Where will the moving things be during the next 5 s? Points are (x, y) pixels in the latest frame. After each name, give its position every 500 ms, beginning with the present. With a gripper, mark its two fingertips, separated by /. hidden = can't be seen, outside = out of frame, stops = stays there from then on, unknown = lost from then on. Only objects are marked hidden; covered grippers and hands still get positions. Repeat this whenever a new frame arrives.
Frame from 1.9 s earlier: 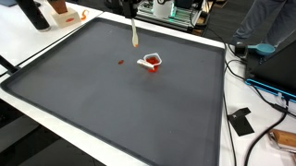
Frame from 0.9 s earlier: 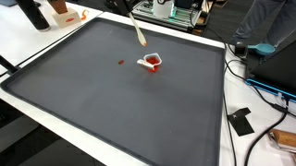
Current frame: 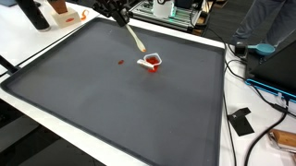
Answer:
cream plastic spoon: (136, 39) (138, 44) (140, 48) (140, 49) (140, 48) (139, 42) (139, 36) (139, 31) (139, 29) (140, 29) (143, 35)
gripper: (125, 26)/(127, 24) (126, 33)/(128, 31) (128, 39)/(130, 37) (129, 40)/(131, 38) (129, 38)/(131, 36) (129, 31)/(132, 30) (130, 23)/(132, 22) (132, 16)/(135, 16) (132, 13)/(135, 13) (132, 12)/(136, 13) (140, 19)/(143, 19)

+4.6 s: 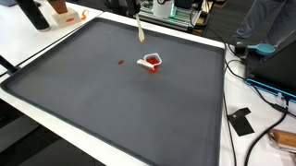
cream plastic spoon: (140, 29) (143, 36) (147, 44) (146, 47) (146, 50) (147, 53) (149, 55) stops
gripper: (133, 13)/(136, 13) (141, 21)/(144, 21) (141, 31)/(145, 30) (141, 35)/(144, 35) (142, 38)/(145, 38) (143, 41)/(146, 41) (145, 43)/(148, 43) (146, 45)/(149, 45) (145, 45)/(148, 45) stops

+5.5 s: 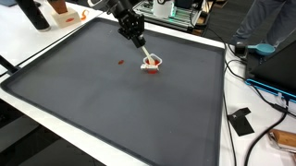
gripper: (141, 47)/(143, 46) (140, 48)/(142, 47) (140, 48)/(142, 47) (138, 46)/(140, 44) (138, 47)/(140, 45) (138, 49)/(140, 47) (140, 51)/(141, 49) (140, 51)/(141, 49) (138, 50)/(139, 49) (138, 50)/(139, 48) (135, 46)/(135, 44)

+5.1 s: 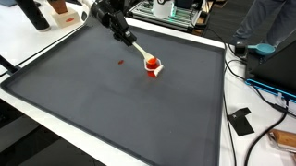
cream plastic spoon: (144, 53) (140, 39) (137, 17) (136, 12) (134, 11) (132, 10) (128, 20) (128, 24) (128, 19) (129, 14) (130, 12)
gripper: (134, 45)/(135, 43) (127, 31)/(128, 28) (124, 10)/(124, 6) outside outside outside (118, 8)/(120, 7) (118, 11)/(121, 10) (119, 5)/(122, 4) outside outside

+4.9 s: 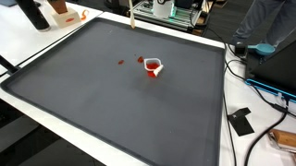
cream plastic spoon: (132, 12) (126, 12) (121, 16) (123, 26) (125, 37) (126, 45) (124, 47) (122, 48) (122, 48) (122, 48) (127, 44)
gripper: outside outside outside/(127, 1) (129, 14)/(132, 17) (132, 29)/(135, 32) (133, 39)/(135, 42) (131, 42)/(133, 44) (128, 41)/(130, 44) (126, 39)/(128, 42) (123, 38)/(126, 40) (124, 33)/(127, 34)

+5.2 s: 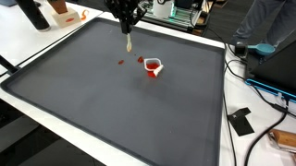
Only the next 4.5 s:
cream plastic spoon: (129, 42) (140, 42) (148, 44) (156, 46) (159, 49) (159, 53) (160, 56) (157, 55) (154, 54) (151, 53)
gripper: (125, 31)/(128, 32) (133, 30)/(136, 30) (142, 33)/(145, 33) (149, 36)/(152, 35) (152, 40)/(154, 38) (150, 46)/(153, 44) (151, 48)/(154, 46) (150, 48)/(153, 46) (148, 47)/(150, 46) (143, 43)/(146, 42)

